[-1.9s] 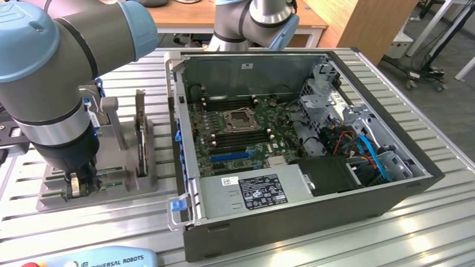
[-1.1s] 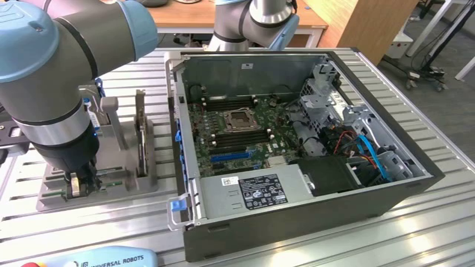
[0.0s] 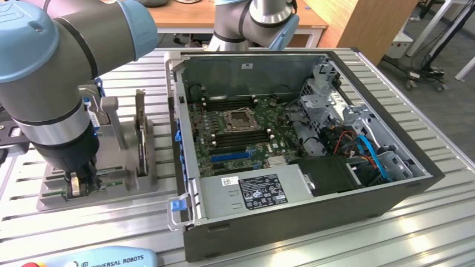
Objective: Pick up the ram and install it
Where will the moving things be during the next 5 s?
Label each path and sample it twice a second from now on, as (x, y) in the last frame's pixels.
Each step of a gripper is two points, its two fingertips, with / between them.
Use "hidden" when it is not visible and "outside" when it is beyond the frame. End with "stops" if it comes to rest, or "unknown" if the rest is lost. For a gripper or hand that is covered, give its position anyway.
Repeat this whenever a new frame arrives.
green RAM stick: (82, 191) (82, 190) (81, 188) (80, 186) (77, 183) (75, 179) (72, 175) (68, 171) (65, 166) (62, 162) (59, 157)
gripper: (93, 187)/(93, 188) (92, 186)/(92, 187) (91, 184)/(91, 185) (90, 182)/(90, 183) (88, 179)/(88, 180) (86, 176)/(86, 177) (84, 172)/(84, 173) (81, 167)/(81, 168) (78, 162)/(78, 163) (75, 157)/(75, 158) (72, 152)/(72, 153)

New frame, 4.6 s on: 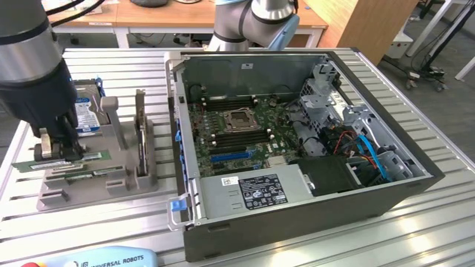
green RAM stick: (62, 161) (58, 156) (54, 150) (49, 142) (45, 134) (41, 129) (38, 124) (35, 119) (32, 114) (30, 112) (29, 109)
gripper: (75, 156)/(75, 157) (72, 151)/(72, 152) (68, 146)/(68, 146) (62, 134)/(61, 135) (59, 129)/(58, 130) (56, 124)/(55, 125) (53, 119)/(53, 120) (50, 114)/(50, 115) (46, 108)/(46, 109) (43, 103)/(43, 104) (43, 103)/(43, 104)

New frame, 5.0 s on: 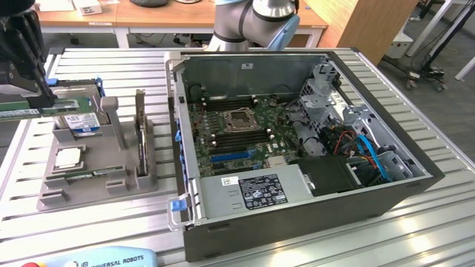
green RAM stick: (29, 109) (37, 109) (46, 108) (57, 108) (68, 107) (80, 106) (93, 105) (103, 104) (115, 104) (127, 103) (138, 103)
gripper: (43, 103)/(43, 104) (51, 102)/(50, 103) (63, 102)/(63, 102) (74, 101)/(74, 102) (84, 100)/(84, 101) (96, 100)/(96, 101) (108, 99)/(108, 100) (119, 98)/(119, 99) (129, 98)/(129, 99) (140, 97)/(140, 98) (152, 97)/(152, 97)

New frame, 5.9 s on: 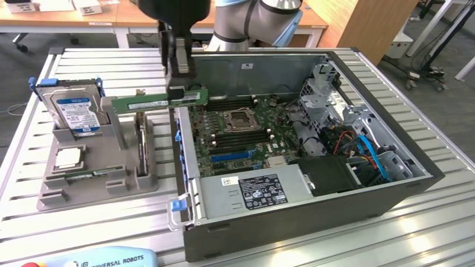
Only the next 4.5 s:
green RAM stick: (160, 102) (171, 101) (183, 100) (194, 100) (203, 99) (209, 98) (210, 97) (212, 97) stops
gripper: (173, 95)/(173, 96) (185, 95)/(185, 96) (196, 94)/(197, 95) (207, 93)/(208, 94) (216, 93)/(216, 94) (220, 93)/(221, 93) (223, 93)/(223, 93) (225, 92)/(225, 93) stops

